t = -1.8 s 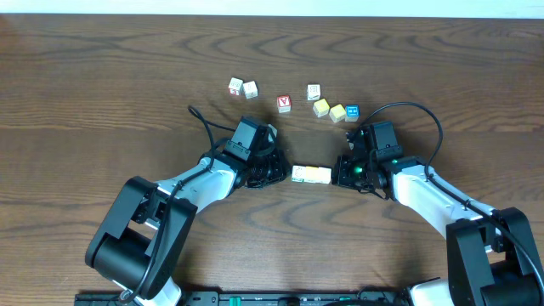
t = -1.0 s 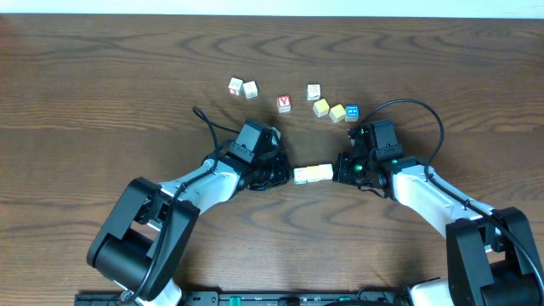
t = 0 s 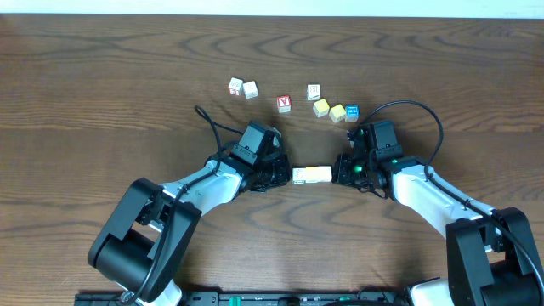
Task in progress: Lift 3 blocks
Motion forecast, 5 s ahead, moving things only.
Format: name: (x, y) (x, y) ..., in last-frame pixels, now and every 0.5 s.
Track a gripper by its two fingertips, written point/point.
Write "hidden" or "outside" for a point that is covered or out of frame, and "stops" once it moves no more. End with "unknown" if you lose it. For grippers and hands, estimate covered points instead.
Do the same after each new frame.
robot's left gripper: (291, 175)/(292, 175) (289, 174)/(290, 174) (287, 176)/(288, 176) (279, 176)/(280, 176) (254, 169)/(265, 167) (207, 171)/(236, 164) (202, 172)/(232, 164) stops
robot's right gripper: (331, 173)/(331, 173) (330, 175)/(330, 175) (329, 180)/(330, 180) (329, 179)/(330, 179) (340, 171)/(357, 176) (350, 185)/(388, 191) (362, 220)/(404, 222) (363, 220)/(406, 222) (376, 215)/(422, 219) (382, 191)/(429, 186) (375, 186)/(421, 175)

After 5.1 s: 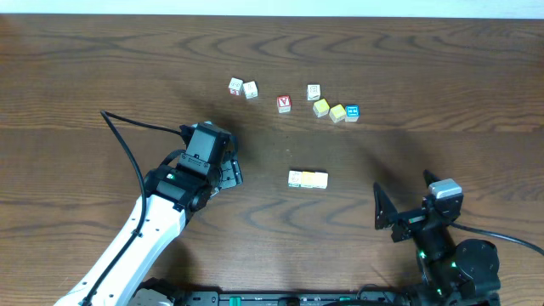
robot's left gripper: (202, 172)/(232, 164) (202, 172)/(232, 164) (202, 172)/(232, 164) (202, 172)/(232, 164) (202, 172)/(232, 164) (202, 172)/(232, 164) (202, 172)/(232, 164) (199, 177)/(230, 170) (192, 166)/(225, 165) (157, 186)/(191, 182) (144, 191)/(179, 187)

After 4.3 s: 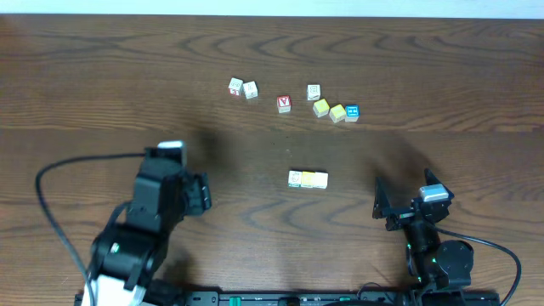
robot's left gripper: (169, 179)/(203, 177) (146, 186)/(181, 183) (143, 196)/(177, 192) (138, 182)/(173, 179) (137, 178)/(170, 174) (129, 179)/(159, 170) (129, 179)/(161, 171) stops

